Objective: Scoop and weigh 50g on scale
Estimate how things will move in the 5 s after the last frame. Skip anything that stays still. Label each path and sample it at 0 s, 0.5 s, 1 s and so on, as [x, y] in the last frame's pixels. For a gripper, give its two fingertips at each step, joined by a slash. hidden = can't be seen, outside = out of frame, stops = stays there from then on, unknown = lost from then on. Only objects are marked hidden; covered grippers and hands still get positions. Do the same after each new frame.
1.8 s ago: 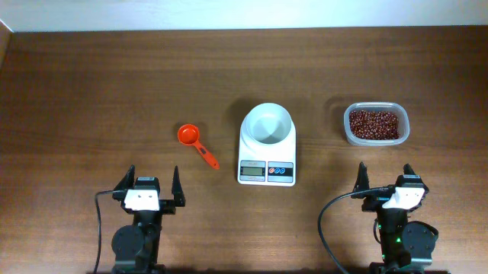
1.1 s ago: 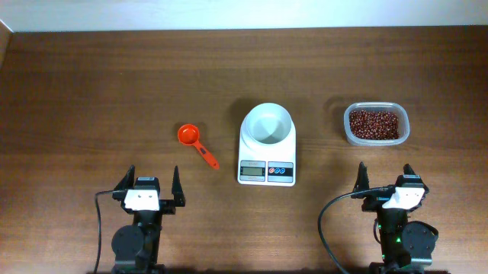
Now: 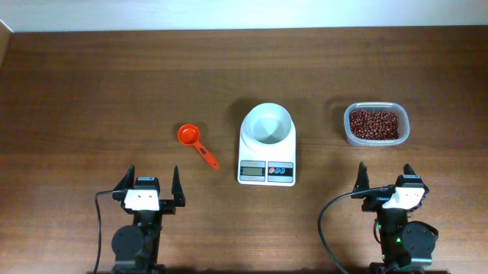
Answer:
robot's left gripper: [134, 167]/[175, 167] [134, 167]/[176, 167] [134, 167]/[176, 167] [134, 166]/[175, 167] [121, 151]/[166, 151] [145, 116]/[185, 115] [153, 132]/[185, 121] [175, 141]/[190, 132] [183, 141]/[188, 138] [180, 138]/[180, 138] [179, 144]/[179, 144]

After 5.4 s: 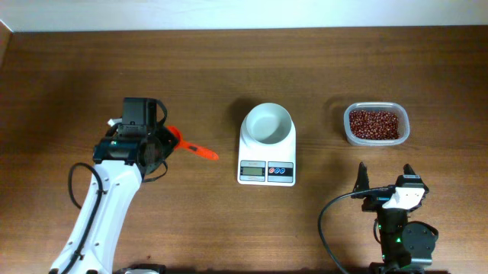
orange measuring scoop: [186, 143] [185, 151] [187, 159] [211, 167] [232, 170] [236, 172] [236, 174] [239, 179] [277, 189] [310, 189] [320, 186]
robot's left gripper: [164, 145]/[164, 145] [163, 157]/[163, 157] [164, 167]/[164, 167] [185, 174]/[185, 174] [218, 178]/[218, 178] [218, 182]/[218, 182] [218, 182]/[218, 182] [214, 187]/[222, 177] [206, 190]/[222, 171] [201, 195]/[226, 166] [222, 180]/[222, 180]
robot's right gripper: [362, 164]/[404, 165] [341, 169]/[367, 166] [320, 186]/[330, 186] [285, 188]/[302, 188] [236, 180]/[248, 181] [238, 173]/[244, 174] [241, 174]/[243, 174] [242, 176]/[242, 176] [274, 200]/[275, 200] [321, 192]/[321, 192] [328, 190]/[328, 190]

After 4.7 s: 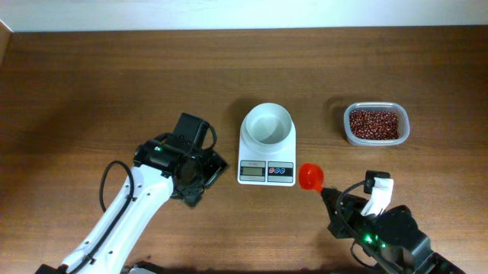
orange measuring scoop: [316, 185] [323, 187] [342, 176] [368, 158] [368, 158] [368, 158] [375, 154] [377, 147] [377, 147] [374, 147] [364, 150]
robot's left gripper: [202, 196]/[223, 171] [250, 179]/[250, 179] [269, 168]/[269, 168] [273, 168]/[273, 168] [274, 168]/[274, 168] [270, 172]/[270, 172] [246, 151]/[246, 151] [261, 166]/[261, 166] [272, 170]/[272, 170] stops
robot's right gripper: [325, 191]/[325, 191] [329, 193]/[329, 193] [350, 178]/[350, 178] [368, 169]/[368, 169] [368, 168]/[369, 169] [368, 168]/[369, 169] [375, 165]/[375, 166] [376, 157]/[376, 157] [375, 157]/[375, 157] [373, 157]/[374, 157] [360, 160]/[360, 160]

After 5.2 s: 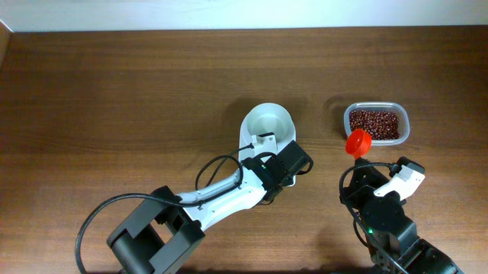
orange measuring scoop: [359, 151] [359, 151] [359, 151] [358, 152] [357, 152] [357, 152] [352, 154] [361, 168] [359, 154] [365, 157] [373, 161]
robot's left gripper: [272, 169]/[274, 169] [273, 169]/[273, 169] [273, 169]/[273, 169] [274, 169]/[274, 169] [273, 168]/[273, 168] [205, 142]/[249, 151] [188, 150]/[224, 181] [202, 150]/[226, 183] [202, 147]/[222, 184] [192, 140]/[215, 175] [193, 140]/[216, 175]
robot's right gripper: [360, 160]/[360, 161] [360, 160]/[360, 161] [360, 160]/[360, 161] [360, 160]/[360, 161] [358, 161]/[359, 161] [358, 161]/[358, 161] [352, 163]/[352, 163] [363, 177]/[363, 177] [370, 152]/[371, 152] [363, 159]/[363, 159] [375, 168]/[375, 168]

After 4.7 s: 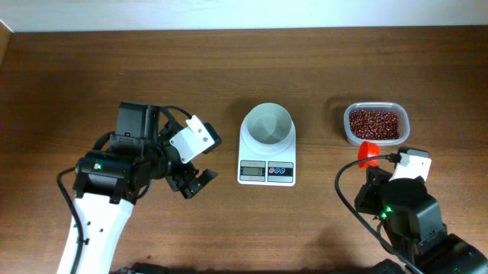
orange measuring scoop: [370, 162] [375, 160] [354, 142] [359, 133] [365, 125] [364, 122] [363, 122] hidden hidden hidden hidden
robot's right gripper: [371, 169]/[371, 169] [374, 167]/[375, 167] [356, 143]/[356, 143] [373, 140]/[373, 140] [368, 130]/[368, 130] [364, 133]/[364, 133] [366, 125]/[367, 125] [387, 126]/[387, 126] [374, 130]/[374, 130] stops

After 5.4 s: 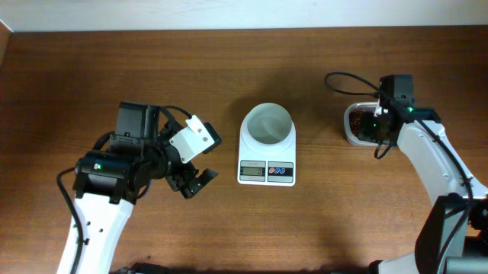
orange measuring scoop: hidden [389, 130] [389, 128] [400, 125] [392, 119] [383, 113] [344, 118] [305, 123] [287, 122] [283, 116] [284, 116]
robot's right gripper: [373, 132]/[373, 132] [388, 132]/[388, 132] [390, 128]/[390, 128] [406, 128]/[406, 128] [416, 127]/[416, 127] [394, 117]/[394, 117] [330, 120]/[330, 120] [306, 126]/[306, 126] [295, 120]/[295, 120] [291, 117]/[291, 117] [291, 118]/[292, 118]

